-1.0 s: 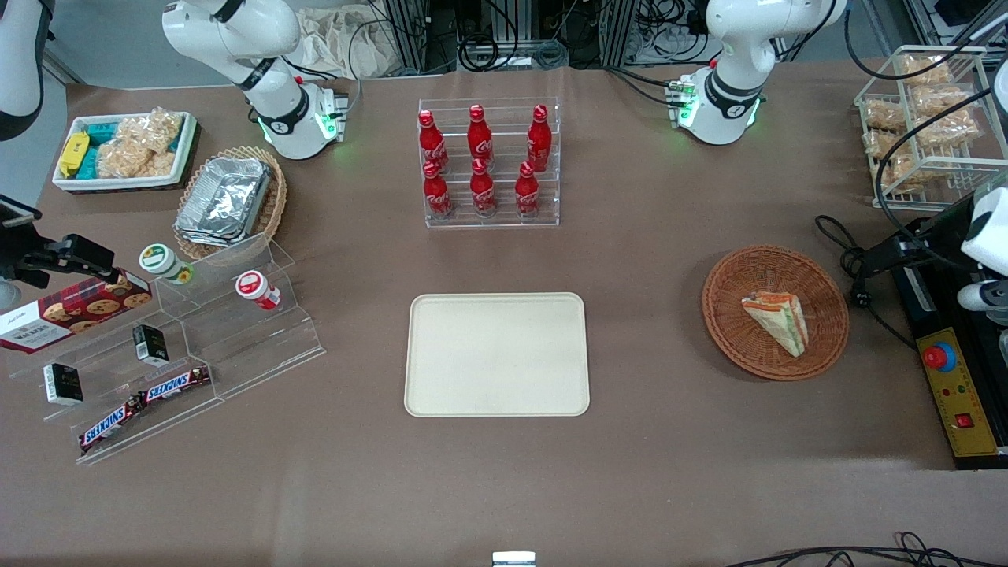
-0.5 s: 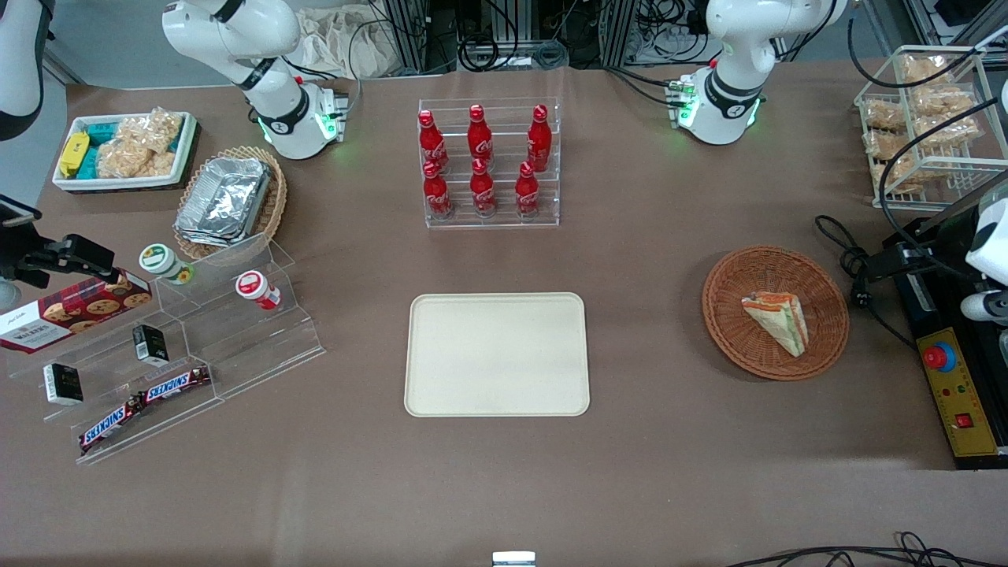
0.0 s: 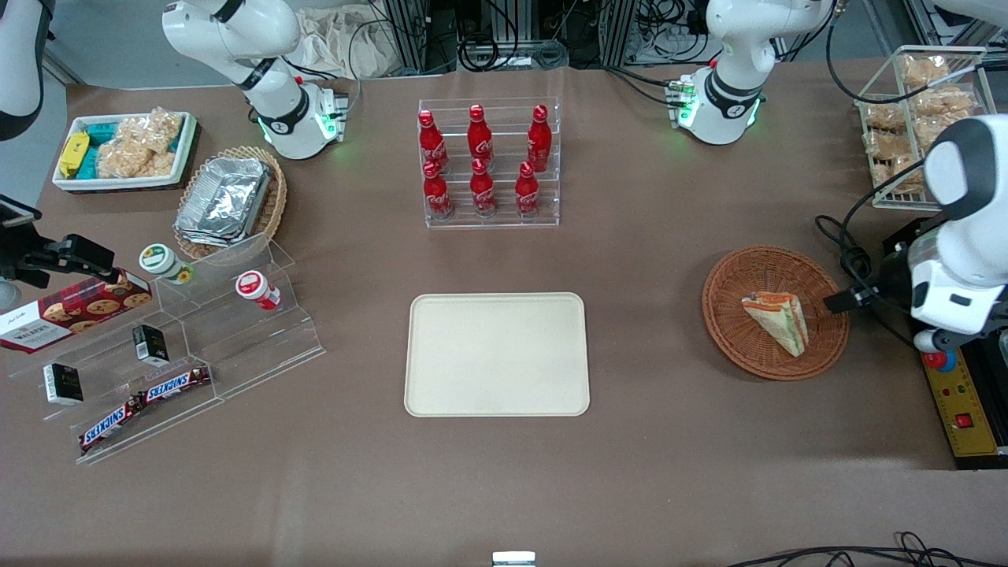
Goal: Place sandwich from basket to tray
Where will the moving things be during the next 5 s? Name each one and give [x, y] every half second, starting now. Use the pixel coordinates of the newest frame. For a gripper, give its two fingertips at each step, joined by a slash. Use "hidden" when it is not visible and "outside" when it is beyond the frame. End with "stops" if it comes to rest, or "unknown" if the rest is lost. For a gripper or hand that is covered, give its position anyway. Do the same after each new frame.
triangular sandwich: [778, 321] [778, 321] [778, 321] [778, 321] [779, 320] [783, 316] [805, 303] [736, 329] [628, 342] hidden hidden
gripper: [833, 313]/[878, 291] [805, 326]/[834, 297] [793, 329]/[815, 296] [783, 331]/[803, 298] [779, 324]/[791, 303] [782, 320]/[787, 312] [808, 304]/[816, 298] [733, 330]/[743, 328] [611, 366]/[621, 365] [559, 362]/[568, 360] [546, 357]/[570, 354]

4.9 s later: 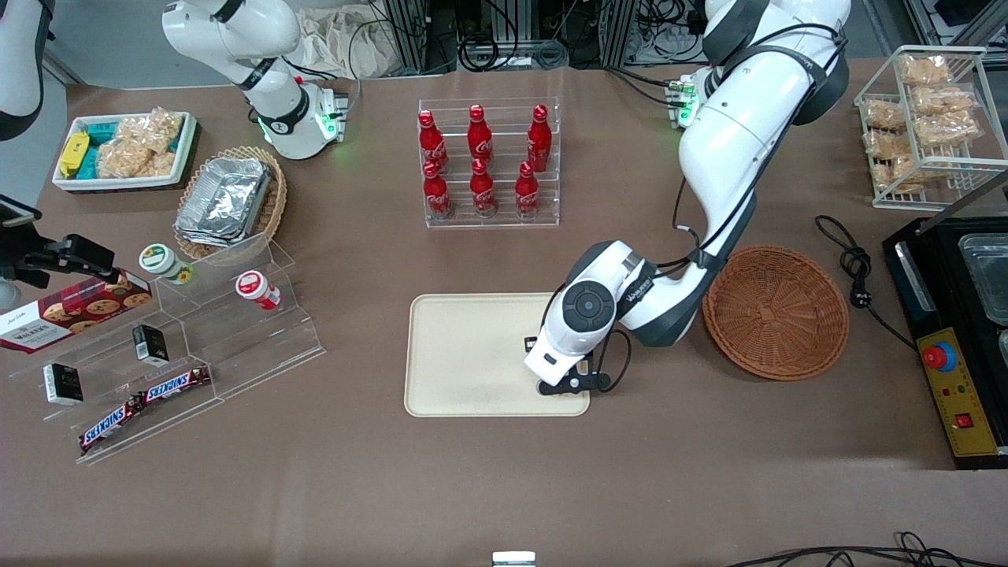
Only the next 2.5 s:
gripper: [547, 356]/[567, 353] [561, 355]/[605, 347] [645, 330]/[694, 315] [701, 313]/[753, 296] [730, 305]/[784, 289] [813, 307]/[873, 300]

